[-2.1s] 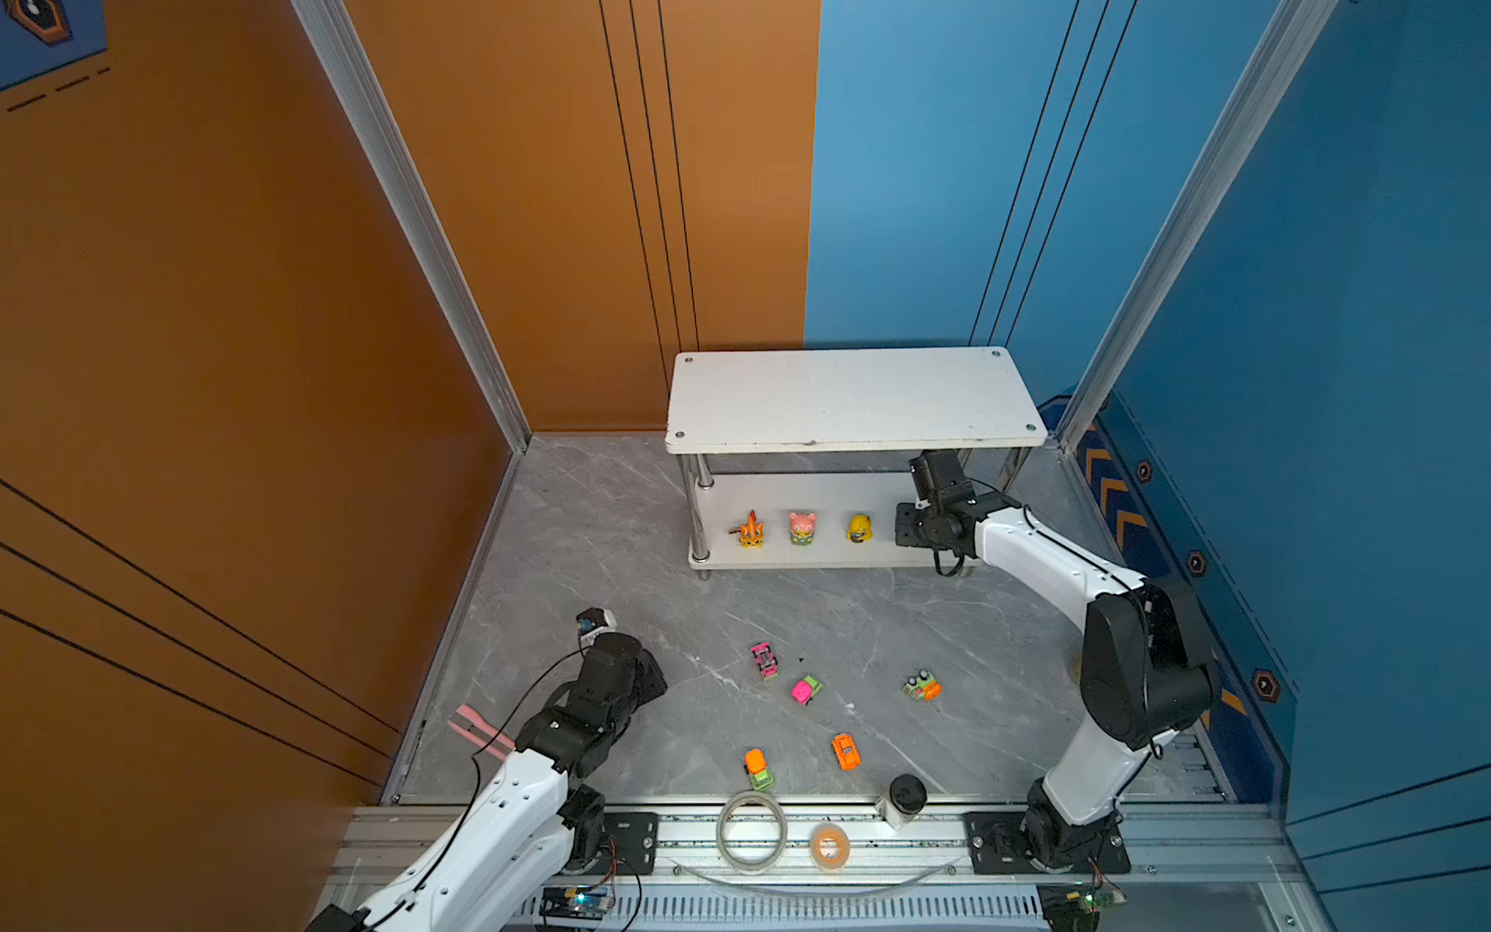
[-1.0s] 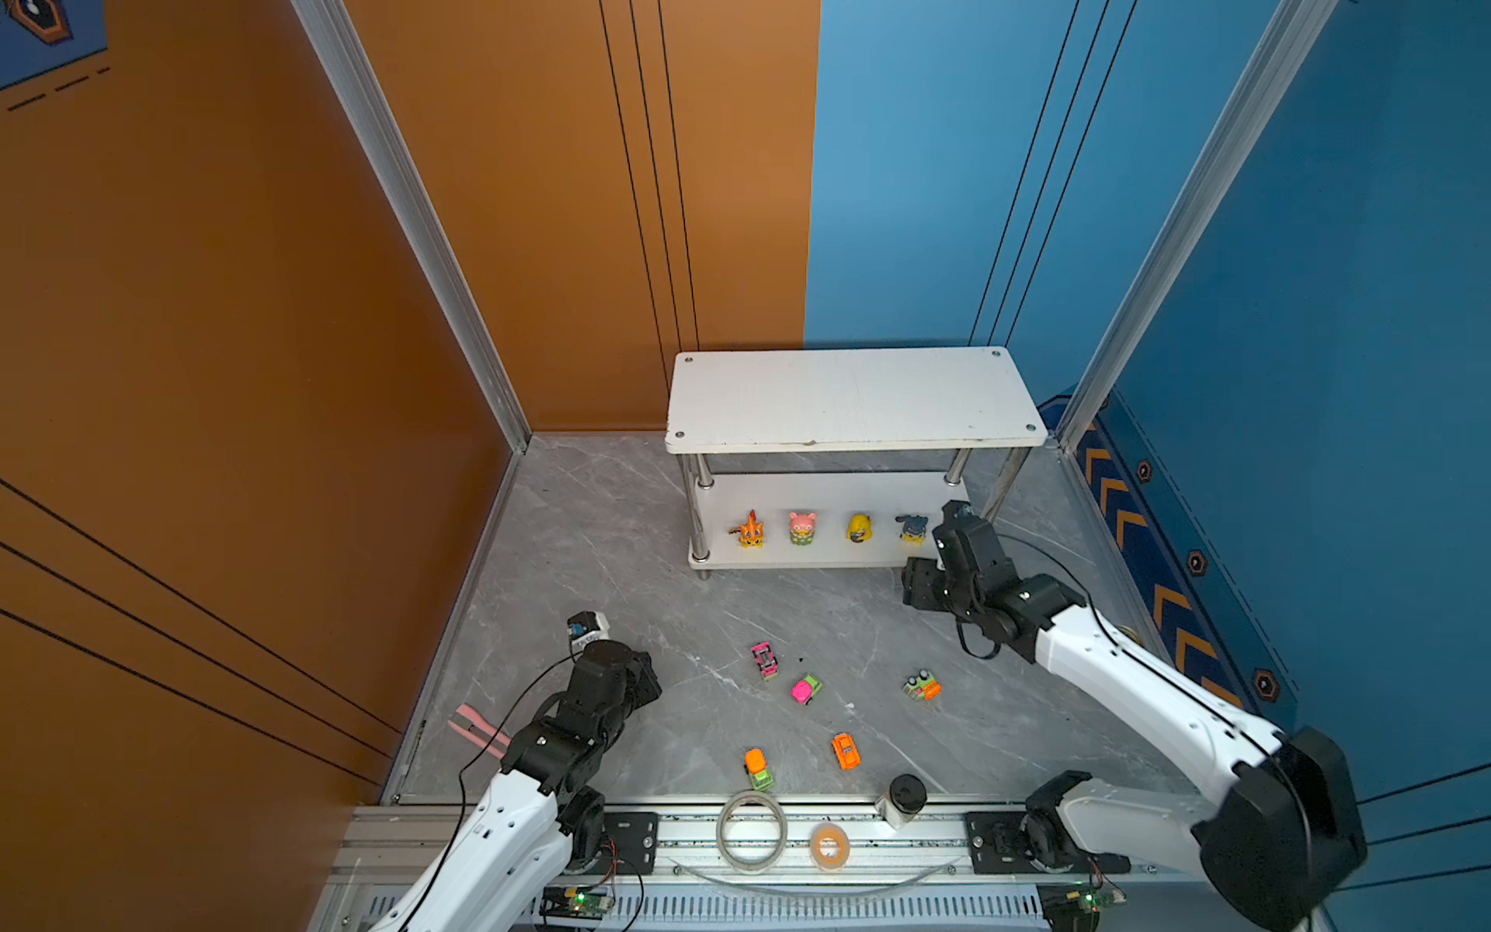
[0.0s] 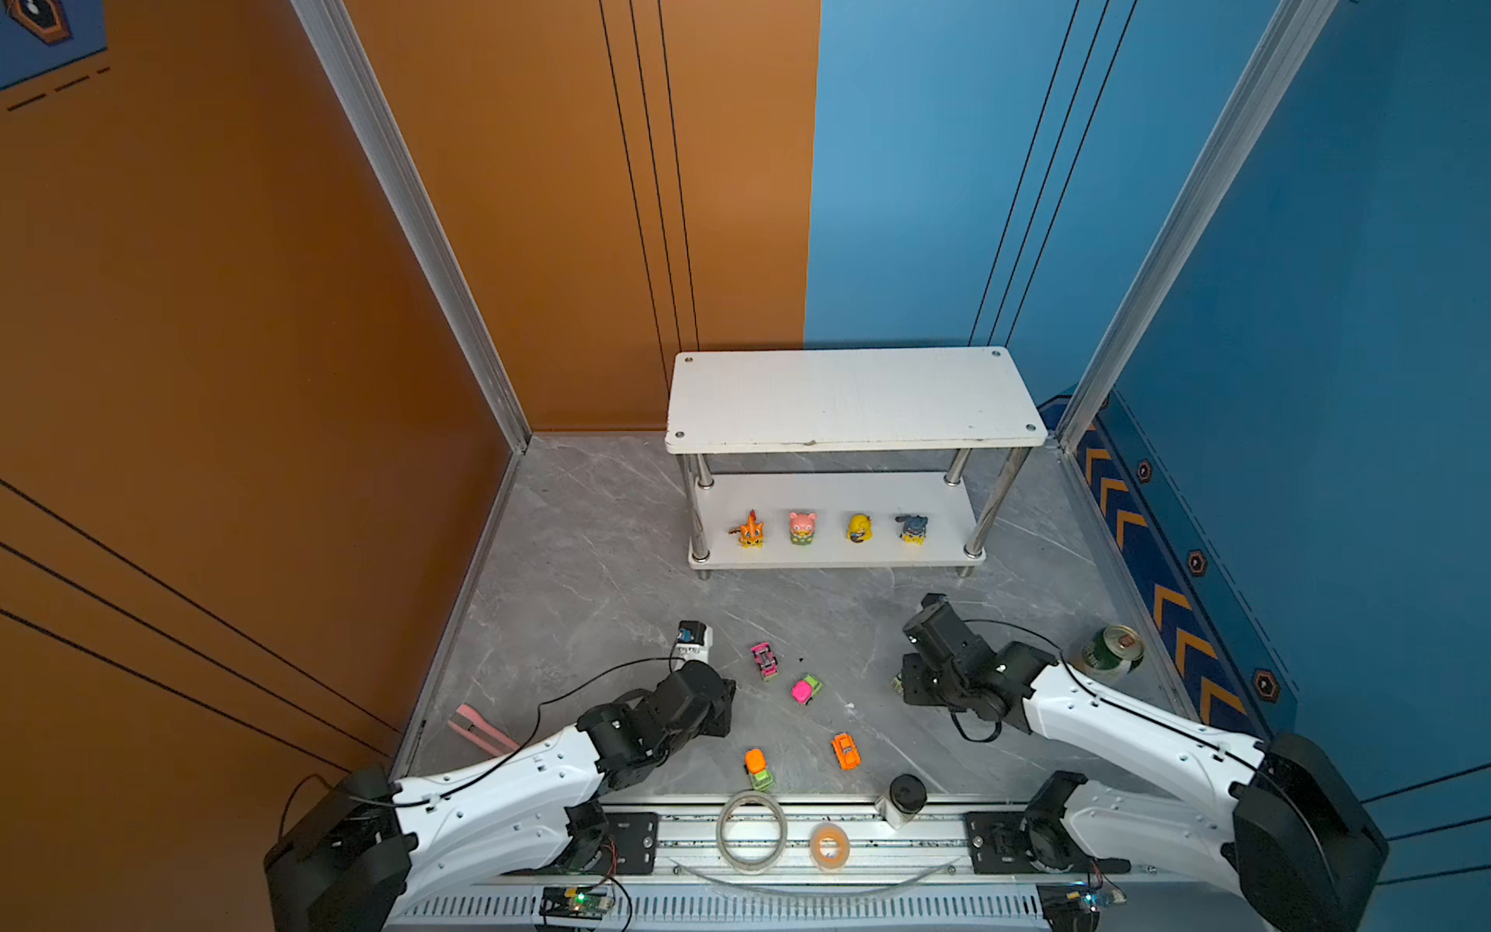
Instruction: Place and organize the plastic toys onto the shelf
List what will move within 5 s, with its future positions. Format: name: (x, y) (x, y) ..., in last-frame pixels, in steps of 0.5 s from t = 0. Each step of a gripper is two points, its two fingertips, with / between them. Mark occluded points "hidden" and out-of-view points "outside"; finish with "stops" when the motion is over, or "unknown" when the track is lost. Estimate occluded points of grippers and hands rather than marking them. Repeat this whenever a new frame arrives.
pink and green toy truck: (804, 690) (804, 690) hidden hidden (792, 648) hidden hidden hidden hidden hidden hidden
robot's left gripper: (712, 684)/(735, 686) (742, 662)/(763, 664) (725, 657)/(739, 658) (704, 659)/(719, 658) (697, 658)/(713, 657) stops
robot's right gripper: (904, 678)/(921, 679) (809, 673)/(824, 667) (809, 704)/(809, 704) (796, 680)/(797, 679) (789, 635)/(815, 621) (790, 664)/(813, 648) (789, 654)/(801, 646) (810, 631)/(820, 625) (929, 515)/(943, 511) (971, 417)/(985, 415) (972, 419)/(985, 419)

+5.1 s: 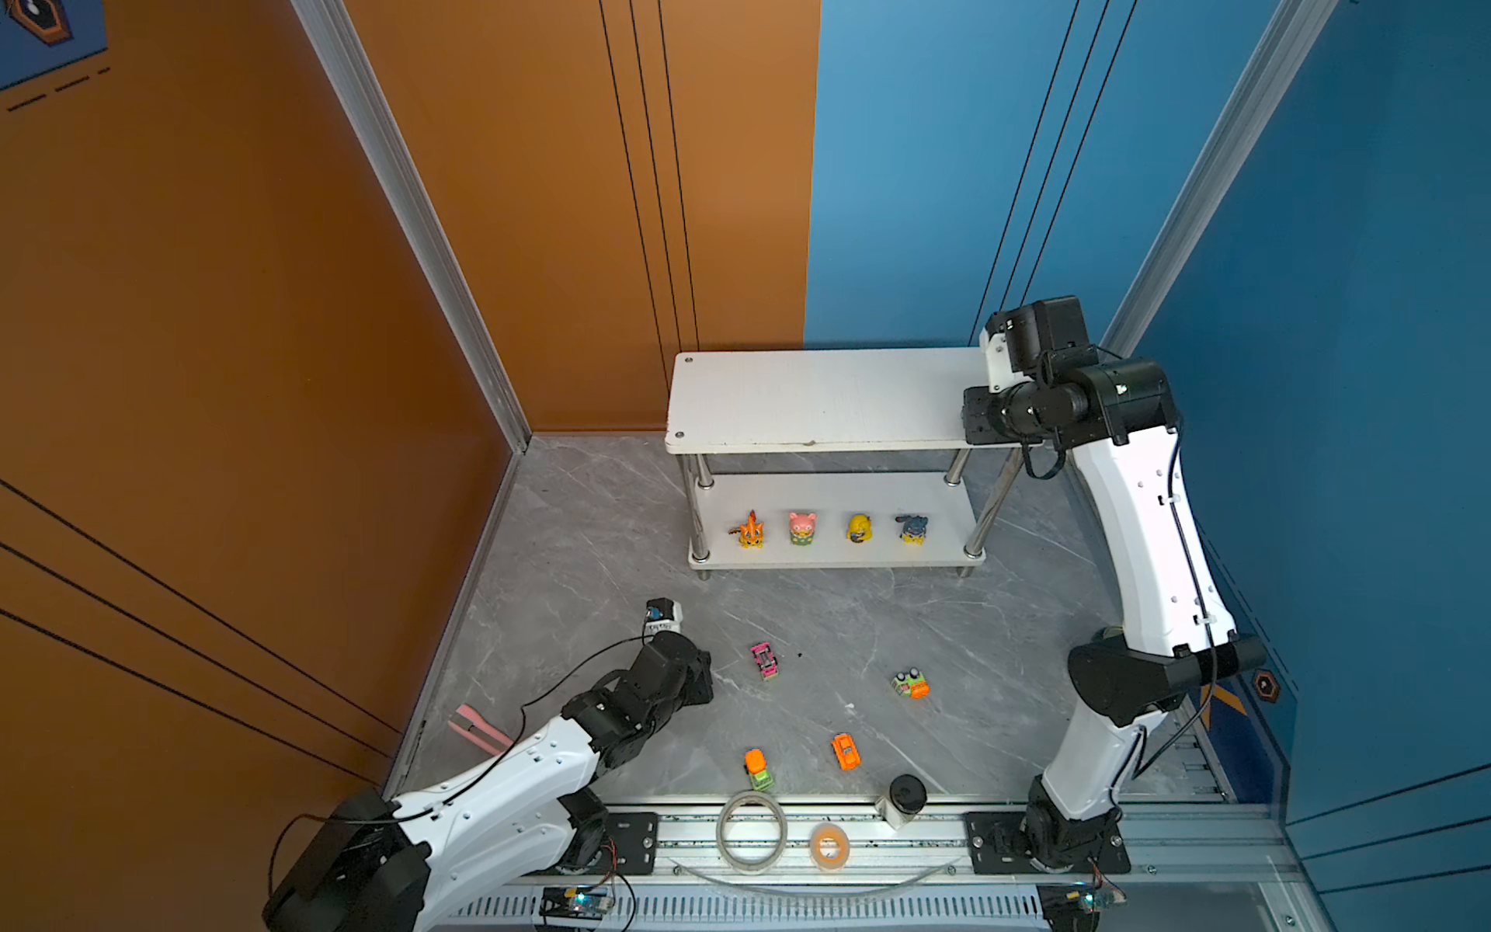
robot's right gripper: (971, 420)/(984, 419) (968, 411)/(983, 410) (956, 414)/(989, 413) (976, 414)/(1015, 413) (872, 627)/(886, 618) (831, 733)/(859, 714) (826, 758)/(851, 742) (834, 745)/(849, 736) (840, 658)/(855, 649) (884, 419)/(905, 412) (899, 401)/(917, 397)

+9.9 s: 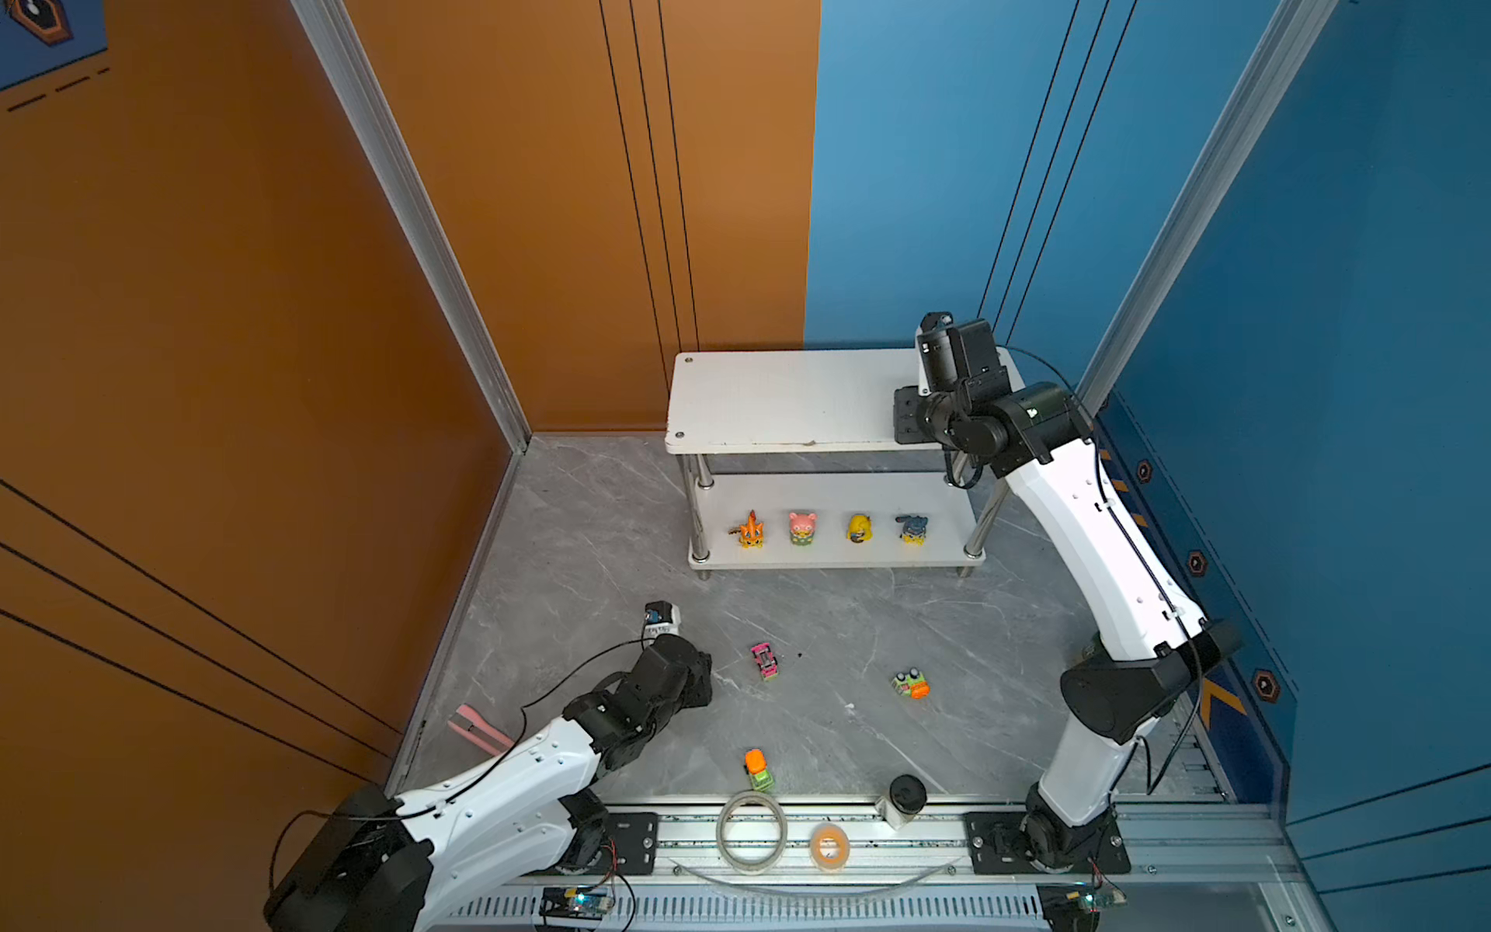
green and orange toy truck: (911, 683) (911, 683) (911, 683) (911, 683) (911, 683) (911, 684) hidden (890, 676) (895, 689) (895, 690) (874, 670)
robot's left gripper: (685, 663)/(710, 659) (685, 663)/(710, 659) (684, 661)/(710, 658) (680, 655)/(705, 652) (679, 662)/(705, 659) (685, 659)/(711, 656) (693, 654)/(718, 651) (697, 652)/(722, 650) (697, 650)/(723, 648) (705, 646)/(730, 645) (709, 642)/(734, 640)
robot's right gripper: (904, 408)/(925, 407) (898, 410)/(927, 409) (924, 407)/(962, 405) (915, 618)/(948, 611) (908, 678)/(910, 677) (900, 668)/(901, 668) (910, 678)/(912, 678) (880, 655)/(883, 655) (858, 641)/(860, 641) (903, 721)/(908, 719) (898, 677)/(902, 676)

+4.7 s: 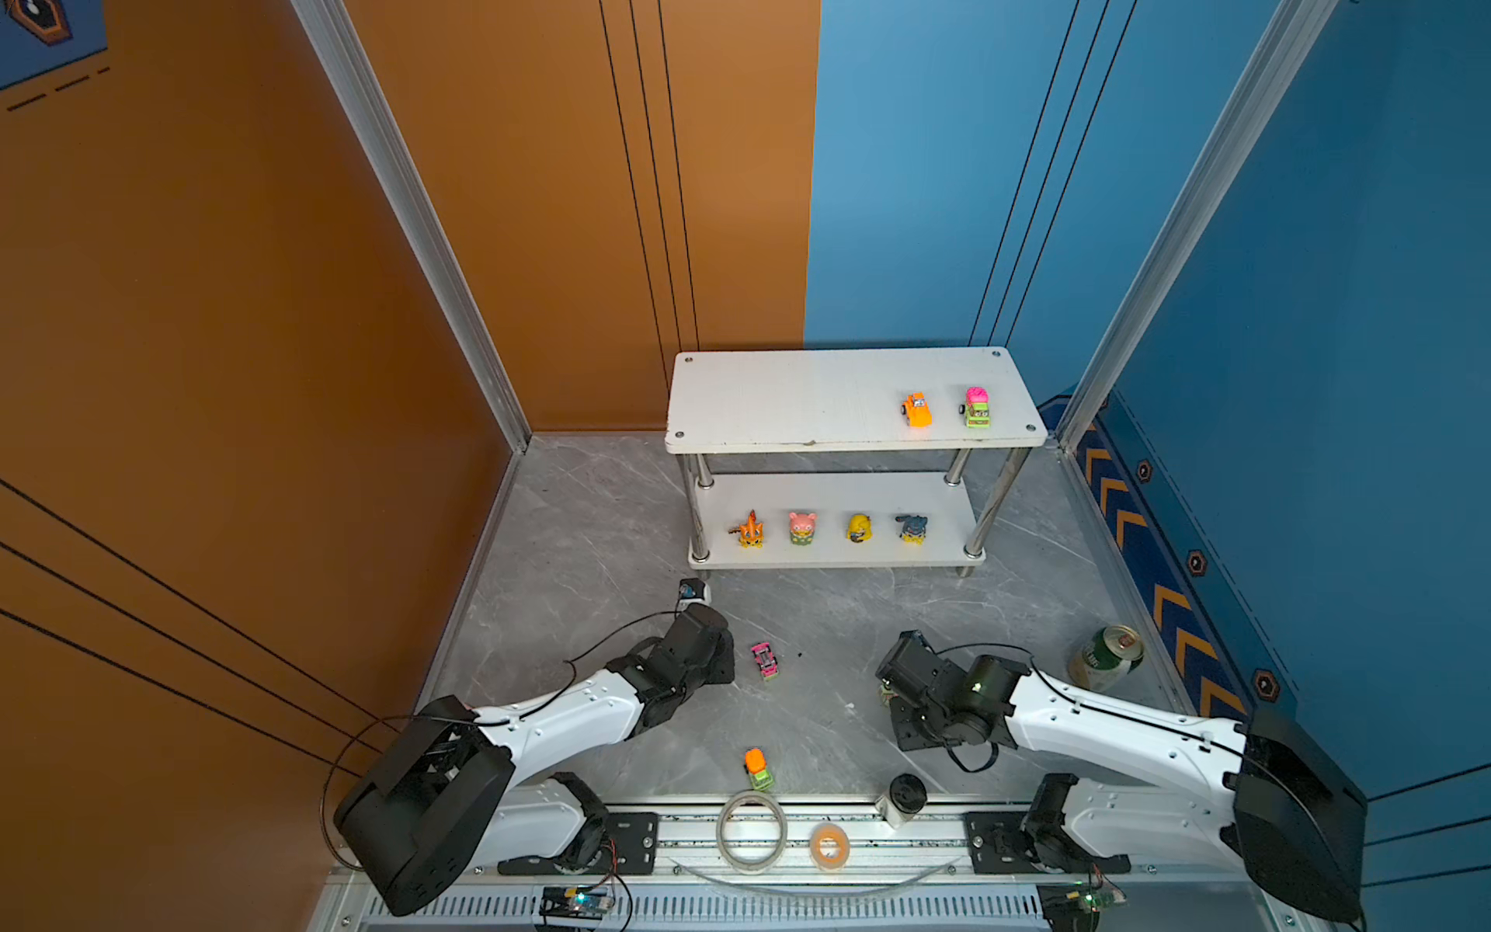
green and orange toy truck: (895, 687) (864, 661) (862, 659) (853, 662) (848, 668) (860, 685) (860, 685) hidden (860, 664) stops
robot's left gripper: (708, 644)/(733, 644) (709, 641)/(734, 640) (710, 645)/(735, 644) (712, 643)/(737, 641) (710, 643)/(734, 641) (709, 643)/(734, 642) (718, 647)/(735, 647) (736, 648)/(756, 650) (744, 646)/(766, 651) (777, 647)/(801, 657) (778, 644)/(802, 654)
robot's right gripper: (907, 727)/(912, 726) (879, 632)/(884, 632) (888, 650)/(889, 650) (863, 659)/(864, 659) (859, 666)/(860, 665) (888, 688)/(889, 688) (876, 698)/(877, 698) (849, 674)/(850, 674) (829, 628)/(850, 621) (858, 664)/(885, 652) (854, 668)/(866, 663)

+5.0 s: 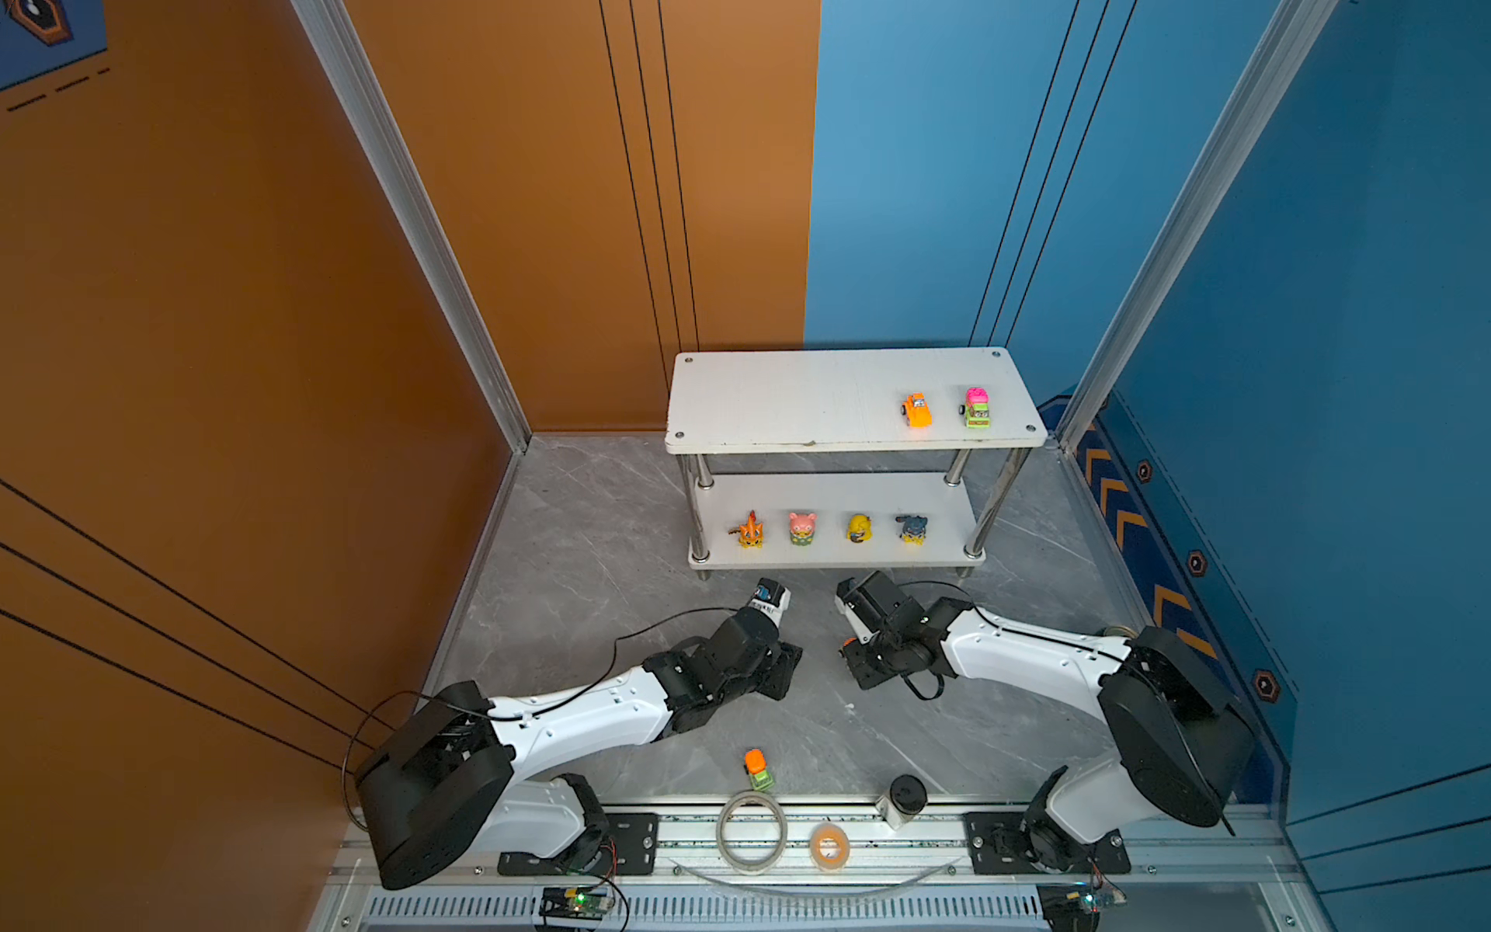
green and orange toy truck: (855, 655) (846, 634) (857, 531) (864, 436) (874, 417) (869, 410) (861, 405) (853, 401) stops
robot's right gripper: (853, 667)/(864, 662) (844, 651)/(854, 645) (868, 540)/(881, 534) (857, 451)/(871, 446) (868, 435)/(882, 432) (864, 427)/(877, 424) (856, 422)/(869, 420) (847, 426)/(868, 422) (842, 426)/(871, 420) (831, 413)/(859, 408) (836, 409)/(855, 407)

